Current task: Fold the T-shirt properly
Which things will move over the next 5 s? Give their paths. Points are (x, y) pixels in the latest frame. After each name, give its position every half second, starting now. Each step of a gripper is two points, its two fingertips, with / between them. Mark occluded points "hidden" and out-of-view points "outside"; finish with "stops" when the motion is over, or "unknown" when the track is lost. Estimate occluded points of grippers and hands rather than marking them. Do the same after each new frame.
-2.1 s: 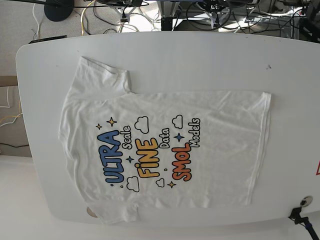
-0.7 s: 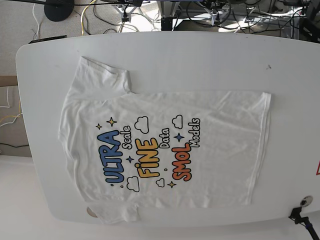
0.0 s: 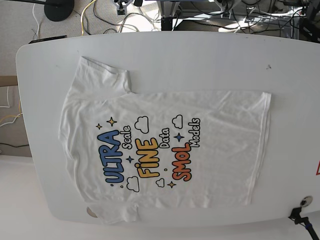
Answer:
robot's left gripper: (222, 4)/(222, 4) (225, 1)/(224, 1) outside (247, 11)/(233, 8) (254, 21)/(237, 18) (258, 49)/(241, 48) (272, 73)/(256, 74) (281, 90)/(267, 92) (281, 98)/(268, 100) stops
robot's right gripper: (127, 1)/(127, 1) outside outside (114, 6)/(114, 6) (127, 23)/(101, 24) (126, 47)/(100, 48) (97, 77)/(76, 70) (79, 82)/(68, 70) (82, 71)/(73, 57) (93, 80)/(85, 67) (90, 72)/(89, 71)

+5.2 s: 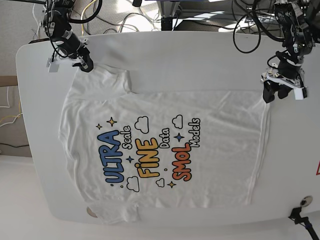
white printed T-shirt: (157, 145) (157, 145) (157, 145) (157, 145) (158, 138) (160, 123) (161, 121) (161, 130) (162, 135) (163, 139) (164, 141)
robot's left gripper: (282, 100)/(270, 103) (276, 101)/(265, 105) (271, 104)/(260, 108) (265, 104)/(265, 104) (261, 92)/(260, 92) (263, 61)/(262, 61) (266, 91)/(265, 91) (264, 110)/(264, 110) (262, 123)/(262, 124) (269, 135)/(268, 135) (275, 138)/(275, 138)
robot's right gripper: (89, 73)/(89, 73) (89, 74)/(89, 73) (89, 74)/(89, 73) (89, 74)/(89, 73) (89, 66)/(89, 66) (89, 41)/(89, 41) (82, 83)/(82, 83) (78, 116)/(78, 115) (87, 136)/(87, 135) (87, 142)/(87, 141) (86, 147)/(85, 147)

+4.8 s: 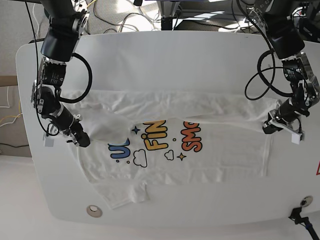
white printed T-shirt: (163, 140) (165, 142) (166, 143) (166, 143) (166, 143) (166, 143) (165, 143) (164, 143) (164, 143) (163, 128) (160, 104)
robot's left gripper: (269, 135)/(268, 135) (274, 134)/(274, 134) (275, 140)/(274, 141) (313, 149)/(291, 156) (297, 127)/(272, 125) (295, 114)/(270, 111) (297, 118)/(273, 117) (286, 120)/(264, 120) (279, 116)/(268, 117) (271, 105)/(268, 104) (282, 76)/(279, 75)
robot's right gripper: (86, 146)/(86, 146) (89, 149)/(88, 148) (90, 150)/(89, 149) (77, 155)/(65, 142) (79, 117)/(58, 115) (74, 114)/(57, 113) (74, 108)/(64, 108) (70, 109)/(68, 109) (72, 109)/(70, 109) (73, 98)/(72, 98) (69, 58)/(68, 58)

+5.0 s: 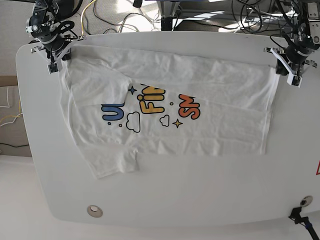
white printed T-shirt: (161, 104) (158, 100) (158, 101) (161, 101) (164, 90) (164, 87) stops
robot's left gripper: (282, 77)/(278, 76) (294, 83)/(285, 81) (288, 91)/(268, 87) (273, 85)/(271, 85) (275, 55)/(274, 55) (283, 59)/(268, 54) (315, 104)/(296, 100) (300, 136)/(283, 136) (287, 137)/(271, 139) (276, 136)/(261, 137) (276, 135)/(261, 136)
robot's right gripper: (69, 60)/(68, 61) (70, 55)/(68, 55) (73, 59)/(71, 59) (72, 59)/(71, 59) (69, 54)/(68, 54) (68, 55)/(67, 55) (64, 84)/(46, 86) (82, 136)/(65, 137) (92, 164)/(77, 163) (98, 155)/(84, 153) (109, 156)/(95, 154)

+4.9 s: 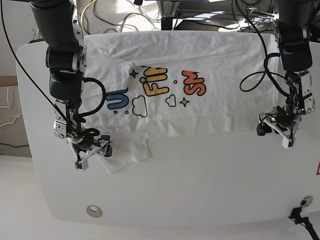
white printed T-shirt: (162, 87) (162, 87) (162, 87) (162, 87) (162, 87) (162, 87) (162, 86) (165, 84) (171, 71) (171, 67) (169, 63)
robot's left gripper: (276, 135)/(261, 137) (276, 133)/(261, 134) (278, 130)/(263, 130) (281, 127)/(265, 127) (273, 125)/(272, 125) (269, 125)/(269, 125) (265, 121)/(265, 121) (280, 114)/(280, 114) (292, 107)/(291, 106) (285, 95)/(284, 95) (290, 87)/(289, 87)
robot's right gripper: (108, 156)/(94, 154) (119, 160)/(105, 158) (110, 161)/(109, 161) (110, 161)/(110, 160) (110, 160)/(110, 160) (109, 159)/(109, 159) (105, 155)/(104, 155) (100, 139)/(100, 139) (93, 116)/(93, 116) (90, 104)/(89, 104) (83, 98)/(82, 98)

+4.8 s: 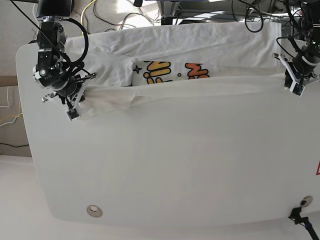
white printed T-shirt: (170, 64) (167, 62) (165, 61) (165, 66) (168, 77) (169, 83) (170, 83) (171, 87) (172, 90) stops
robot's left gripper: (289, 89)/(288, 89) (276, 70)/(276, 70) (289, 75)/(276, 61) (284, 72)/(275, 63) (282, 93)/(274, 85) (274, 109)/(265, 100) (282, 90)/(272, 81) (274, 86)/(264, 78) (273, 93)/(263, 86) stops
robot's right gripper: (83, 101)/(83, 101) (81, 94)/(81, 94) (91, 87)/(70, 94) (102, 82)/(87, 88) (102, 98)/(88, 103) (101, 104)/(86, 108) (101, 104)/(86, 108) (100, 104)/(86, 108) (94, 110)/(79, 114) (94, 116)/(79, 120) (88, 123)/(72, 124)

